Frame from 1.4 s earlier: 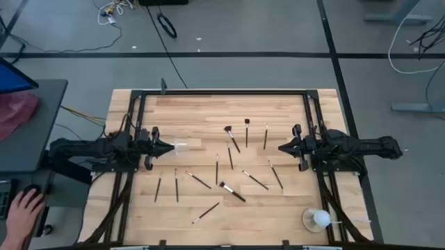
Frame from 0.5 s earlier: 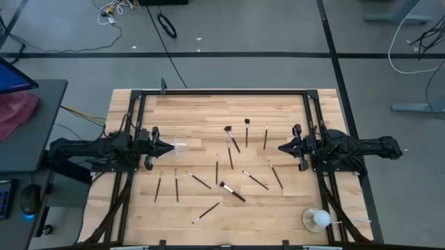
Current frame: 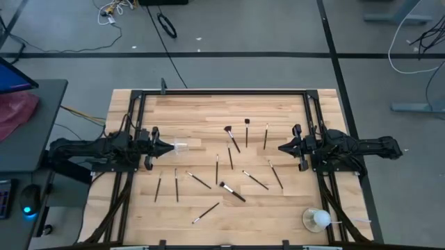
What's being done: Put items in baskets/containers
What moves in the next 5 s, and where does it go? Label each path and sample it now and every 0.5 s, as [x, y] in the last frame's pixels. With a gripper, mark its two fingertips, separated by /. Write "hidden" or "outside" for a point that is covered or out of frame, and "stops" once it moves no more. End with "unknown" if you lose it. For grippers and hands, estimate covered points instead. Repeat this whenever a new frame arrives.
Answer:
robot's right gripper: [279, 149]/[279, 148] [279, 149]/[279, 148] [279, 149]/[279, 148] [279, 149]/[279, 148] [279, 148]/[279, 147] [294, 136]/[294, 135] [275, 141]/[274, 140] [241, 164]/[240, 158] [233, 191]/[234, 179] [231, 199]/[233, 189] [236, 192]/[236, 190]

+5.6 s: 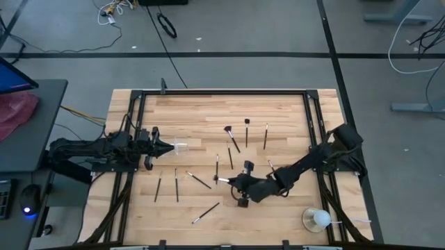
thick black makeup brush: [229, 181] [208, 169] [207, 166] [207, 162] [207, 159] [201, 157] [176, 143] [165, 141] [165, 141] [167, 140] [170, 140]
robot's left gripper: [174, 147]/[174, 148] [174, 144]/[174, 145] [183, 144]/[181, 155] [195, 146]/[193, 159] [206, 151]/[204, 163] [205, 159]/[205, 161] [181, 138]/[181, 140] [170, 139]/[171, 141] [171, 143]/[172, 145] [170, 137]/[173, 141] [177, 132]/[180, 138]
robot's right gripper: [228, 182]/[228, 180] [206, 168]/[207, 167] [204, 154]/[204, 152] [204, 154]/[204, 152] [204, 160]/[204, 158] [204, 162]/[204, 157] [205, 160]/[206, 152] stops

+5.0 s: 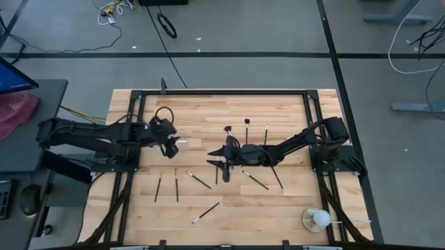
thin black makeup brush: [255, 180] [255, 180] [255, 179] [254, 178] [243, 176] [227, 174] [214, 170] [202, 163] [186, 155] [168, 147] [157, 142]
robot's left gripper: [177, 132]/[180, 138] [192, 149]/[193, 155] [192, 149]/[193, 156] [193, 151]/[193, 157] [202, 159]/[202, 166] [213, 163]/[211, 174] [219, 171]/[216, 180] [214, 172]/[214, 173] [172, 139]/[172, 140] [156, 136]/[157, 137] [156, 141]/[158, 142]
robot's right gripper: [207, 161]/[208, 154] [240, 181]/[242, 171] [257, 184]/[260, 178] [259, 178]/[259, 178] [241, 179]/[241, 179] [228, 175]/[228, 175] [220, 174]/[220, 174] [220, 171]/[220, 169] [219, 165]/[220, 159] stops

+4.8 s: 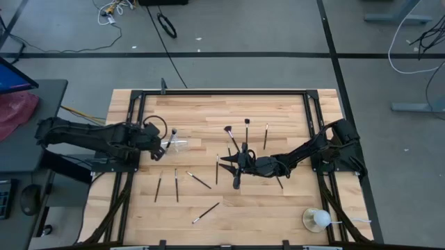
thin black makeup brush: [275, 174] [275, 174] [275, 174] [271, 175] [265, 177] [258, 178] [245, 177] [227, 175] [207, 165] [185, 148] [174, 141]
robot's left gripper: [156, 141]/[157, 142] [155, 137]/[159, 141] [178, 132]/[181, 139] [193, 147]/[194, 155] [194, 148]/[195, 156] [196, 154]/[196, 163] [207, 161]/[206, 169] [219, 169]/[217, 178] [220, 174]/[218, 179] [205, 154]/[205, 155] [182, 134]/[182, 135]
robot's right gripper: [219, 164]/[220, 159] [219, 164]/[220, 159] [244, 166]/[247, 158] [273, 183]/[277, 176] [275, 176]/[277, 173] [269, 176]/[269, 176] [241, 173]/[241, 172] [219, 174]/[219, 174] [218, 176]/[218, 176] [220, 168]/[221, 164] [219, 167]/[221, 162]

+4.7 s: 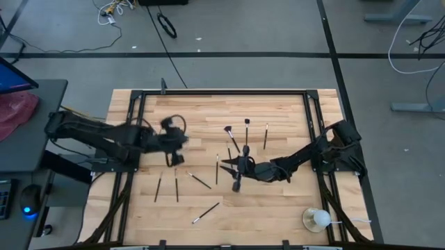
thin black makeup brush: [266, 137] [266, 137] [266, 137] [266, 137] [265, 137] [264, 136] [264, 136] [250, 146] [232, 160] [221, 163] [219, 162]
robot's left gripper: [187, 137]/[188, 139] [182, 137]/[182, 138] [181, 139]/[182, 141] [180, 131]/[183, 137] [195, 140]/[197, 148] [197, 150]/[197, 158] [197, 150]/[198, 158] [198, 150]/[198, 158] [215, 158]/[214, 167] [216, 157]/[213, 169] [217, 162]/[217, 164]
robot's right gripper: [219, 166]/[221, 161] [219, 169]/[220, 163] [219, 169]/[220, 164] [226, 166]/[228, 161] [256, 146]/[264, 141] [261, 139]/[269, 136] [265, 138]/[267, 137] [255, 142]/[255, 142] [231, 162]/[231, 161] [221, 164]/[221, 164] [221, 165]/[221, 164]

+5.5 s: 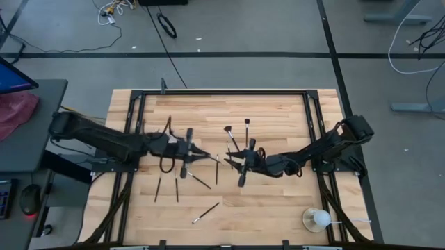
thin black makeup brush: [211, 158] [159, 139] [158, 140] [157, 140] stops
fan-shaped makeup brush: [233, 139] [233, 139] [233, 139] [233, 139] [233, 139] [233, 139] [233, 139] [232, 140] [225, 143] [219, 147] [213, 150]
robot's left gripper: [210, 155]/[210, 156] [166, 131]/[166, 132] [159, 134]/[160, 135] [157, 137]/[158, 137] [156, 135]/[159, 138] [162, 123]/[166, 128] [188, 132]/[191, 138] [202, 147]/[203, 153] [202, 147]/[203, 153] [202, 148]/[203, 154] [217, 151]/[216, 165]
robot's right gripper: [224, 159]/[226, 154] [224, 159]/[226, 152] [224, 160]/[226, 153] [224, 160]/[226, 153] [224, 160]/[226, 153] [226, 157]/[229, 152] [232, 150]/[237, 144] [232, 147]/[236, 142] [237, 145]/[237, 145] [230, 141]/[230, 140] [219, 157]/[219, 157]

